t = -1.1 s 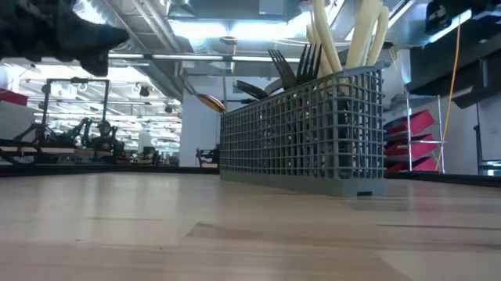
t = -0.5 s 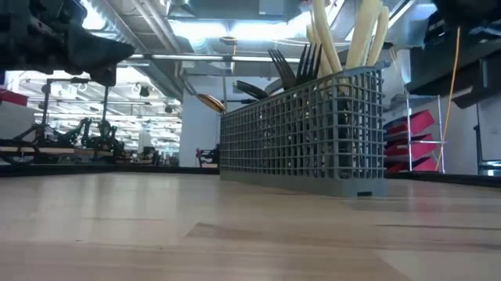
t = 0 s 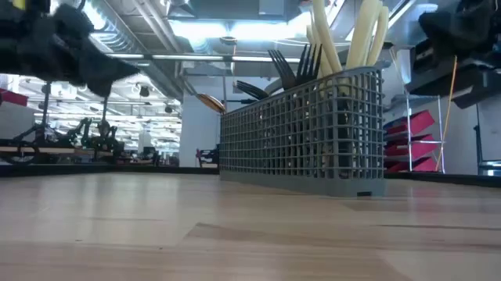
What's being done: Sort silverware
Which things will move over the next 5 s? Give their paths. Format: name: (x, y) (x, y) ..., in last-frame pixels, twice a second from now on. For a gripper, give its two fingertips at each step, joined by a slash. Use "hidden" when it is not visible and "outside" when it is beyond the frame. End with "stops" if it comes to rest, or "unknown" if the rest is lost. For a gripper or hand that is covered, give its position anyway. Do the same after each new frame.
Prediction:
left gripper: (140, 70)/(138, 72) (141, 97)/(139, 100) stops
right gripper: (419, 21)/(423, 16) (404, 61)/(408, 57) stops

